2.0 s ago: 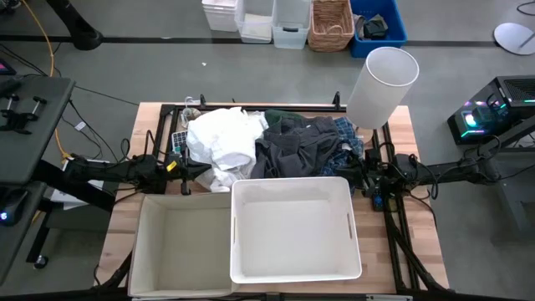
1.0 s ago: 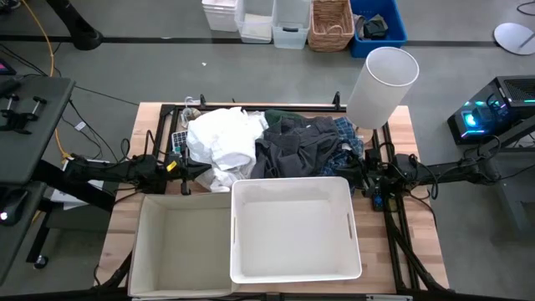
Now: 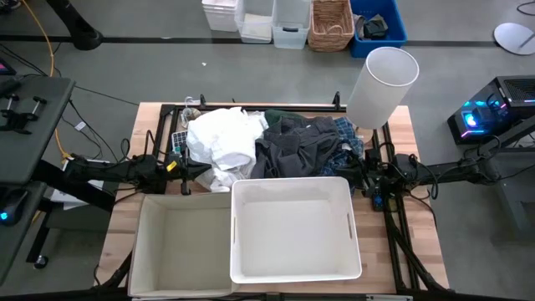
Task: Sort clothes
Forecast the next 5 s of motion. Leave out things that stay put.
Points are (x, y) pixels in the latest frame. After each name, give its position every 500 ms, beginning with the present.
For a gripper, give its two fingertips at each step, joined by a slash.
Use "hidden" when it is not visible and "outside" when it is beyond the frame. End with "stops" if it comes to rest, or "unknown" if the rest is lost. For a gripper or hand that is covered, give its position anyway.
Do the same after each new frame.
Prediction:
white cloth garment: (224, 145) (224, 145) (224, 145) (224, 145) (224, 145) (221, 148) (221, 148) (231, 132) (243, 180) (263, 203) (280, 209)
left gripper: (211, 166)/(211, 167) (211, 166)/(211, 167) (209, 162)/(209, 164) (218, 144)/(220, 153) (229, 131)/(226, 154) (225, 147)/(224, 154) (226, 134)/(224, 138) (217, 102)/(216, 107) (238, 125)/(237, 129) (261, 155)/(259, 158) (283, 187)/(277, 192)

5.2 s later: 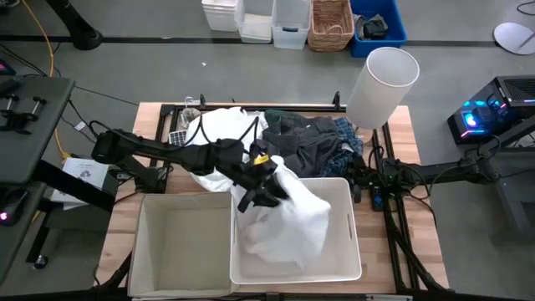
left gripper: (290, 198)/(281, 204) (288, 190)/(279, 204) (278, 180)/(271, 194) (268, 165)/(269, 180) (262, 158)/(266, 171) (256, 156)/(260, 169) (250, 153)/(253, 164) (250, 156)/(252, 164) (250, 159)/(250, 164) stops

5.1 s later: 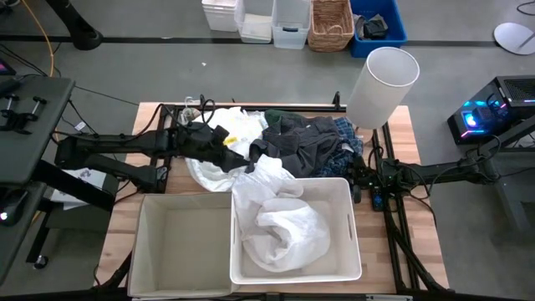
white cloth garment: (278, 218) (278, 218) (278, 218) (280, 220) (282, 226) (280, 235) stops
white crinkled garment: (226, 148) (226, 148) (226, 148) (226, 148) (226, 148) (226, 148) (226, 148) (226, 148) (225, 149) (230, 131) (245, 115)
left gripper: (251, 162)/(250, 165) (250, 171)/(249, 173) (256, 168)/(255, 171) (266, 179)/(265, 182) (270, 200)/(269, 203) (254, 233)/(251, 238) (255, 211)/(245, 226) (222, 145)/(216, 164) (218, 140)/(214, 150) (220, 127)/(218, 131) (220, 107)/(219, 110)

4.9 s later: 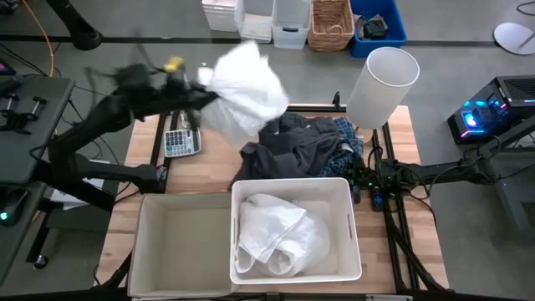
white crinkled garment: (243, 93) (252, 201) (319, 224) (292, 235) stops
dark grey shorts: (289, 151) (289, 151) (289, 151) (289, 151) (288, 152) (287, 153) (286, 151) (234, 116) (126, 175) (119, 208) (140, 228)
left gripper: (220, 94)/(219, 98) (219, 156)/(217, 159) (279, 212)/(277, 216) (280, 217)/(272, 234) (281, 154)/(267, 170) (283, 161)/(275, 168) (280, 152)/(276, 156) (172, 92)/(171, 96) (107, 122)/(104, 126) (111, 158)/(107, 161) (128, 188)/(124, 191)

